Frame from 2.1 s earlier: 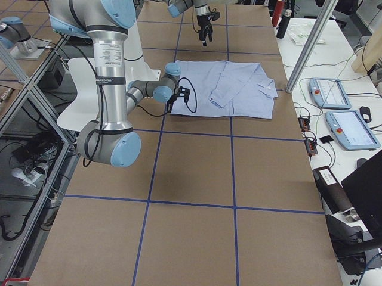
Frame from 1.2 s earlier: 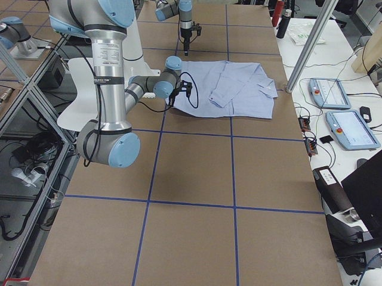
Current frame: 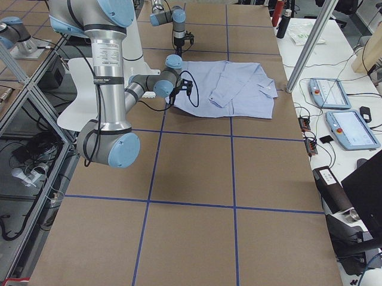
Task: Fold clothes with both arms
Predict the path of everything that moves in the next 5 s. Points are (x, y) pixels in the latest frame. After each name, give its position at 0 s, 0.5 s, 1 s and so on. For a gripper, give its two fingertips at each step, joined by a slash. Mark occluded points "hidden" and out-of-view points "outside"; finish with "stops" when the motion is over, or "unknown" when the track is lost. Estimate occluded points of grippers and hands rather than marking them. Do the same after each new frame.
robot's left gripper: (179, 58)/(179, 63) (179, 58)/(179, 63) (179, 59)/(179, 63) (179, 60)/(179, 64) (179, 61)/(179, 64) (179, 61)/(179, 64) (178, 61)/(179, 64) (178, 62)/(178, 63) (176, 58)/(176, 58) (175, 53)/(175, 53) (175, 52)/(175, 52)

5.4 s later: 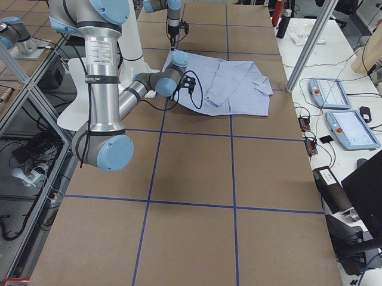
light blue shirt: (217, 85) (215, 85) (213, 84) (216, 84) (221, 84) (226, 83) (229, 83) (231, 83) stops
robot's left gripper: (172, 51)/(172, 51) (165, 51)/(165, 51) (167, 51)/(167, 51) (180, 45)/(180, 45) (194, 42)/(194, 42) (202, 43)/(202, 43) (212, 38)/(212, 38) (223, 43)/(223, 43) (230, 43)/(230, 43) (236, 46)/(236, 47) (238, 50)/(238, 50)
robot's right gripper: (170, 99)/(170, 99) (161, 100)/(161, 100) (172, 100)/(172, 100) (187, 98)/(186, 98) (201, 95)/(201, 95) (218, 94)/(218, 95) (229, 93)/(229, 93) (242, 89)/(242, 89) (251, 90)/(251, 90) (254, 93)/(254, 93) (254, 97)/(254, 97)

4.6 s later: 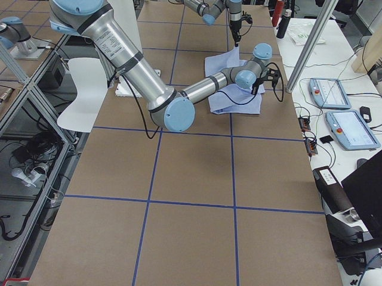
robot's left gripper: (236, 47)/(236, 47) (238, 50)/(238, 50) (238, 50)/(238, 51) (238, 50)/(238, 51) (238, 50)/(239, 50) (238, 49)/(240, 51) (239, 42)/(243, 47) (238, 39)/(242, 44) stops
robot's right gripper: (254, 94)/(254, 94) (254, 97)/(254, 98) (254, 100)/(253, 100) (254, 100)/(254, 100) (254, 97)/(254, 97) (254, 96)/(254, 98) (254, 89)/(251, 101) (236, 94)/(233, 107) (217, 101)/(214, 113) (211, 103)/(209, 115) (211, 106)/(209, 117)

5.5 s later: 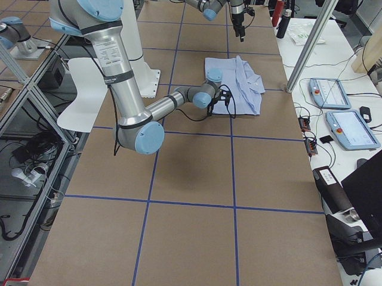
light blue shirt: (234, 86) (229, 90) (225, 94) (219, 97) (207, 101) (194, 105) (184, 108) stops
robot's left gripper: (237, 37)/(242, 42) (238, 37)/(242, 42) (238, 35)/(242, 40) (237, 35)/(242, 39) (237, 34)/(241, 38) (236, 33)/(240, 37) (228, 39)/(231, 43) (204, 56)/(208, 61) (190, 66)/(194, 71) (186, 70)/(190, 76) (186, 72)/(190, 77)
robot's right gripper: (211, 108)/(209, 116) (210, 112)/(210, 112) (204, 110)/(204, 110) (186, 111)/(185, 112) (162, 106)/(162, 106) (144, 108)/(144, 109) (148, 103)/(146, 110) (174, 92)/(172, 107) (187, 88)/(185, 102) (190, 87)/(188, 101) (190, 87)/(188, 101)

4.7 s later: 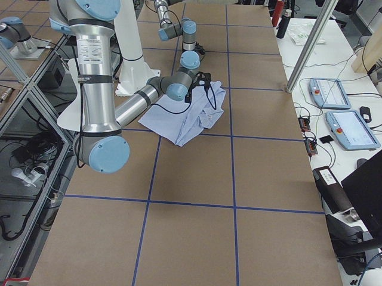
light blue shirt: (184, 108) (184, 108) (184, 108) (184, 108) (184, 108) (184, 108) (185, 108) (186, 108) (186, 107) (190, 105) (198, 101)
robot's left gripper: (186, 71)/(190, 77) (187, 72)/(191, 77) (190, 72)/(193, 76) (190, 71)/(194, 76) (189, 72)/(193, 76) (188, 72)/(192, 76) (188, 73)/(191, 77) (190, 75)/(190, 75) (191, 74)/(191, 74) (201, 70)/(201, 70) (215, 68)/(215, 68)

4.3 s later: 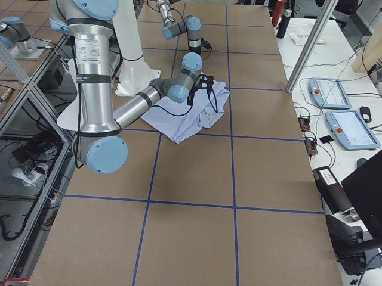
light blue shirt: (187, 107) (195, 102) (203, 98) (208, 95) (212, 95) (214, 94) (217, 94) stops
robot's left gripper: (196, 72)/(196, 72) (209, 68)/(209, 68) (224, 68)/(225, 69) (237, 70)/(237, 70) (245, 73)/(245, 73) (249, 73)/(249, 73) (253, 72)/(253, 72) (255, 70)/(255, 70) (255, 67)/(257, 70) (248, 58)/(251, 62) (237, 47)/(238, 51)
robot's right gripper: (193, 89)/(190, 104) (193, 89)/(191, 103) (194, 89)/(192, 103) (195, 88)/(192, 103) (196, 88)/(193, 103) (196, 88)/(194, 103) (197, 88)/(194, 103) (197, 89)/(194, 103) (197, 87)/(196, 101) (201, 85)/(200, 99) (205, 84)/(207, 95)

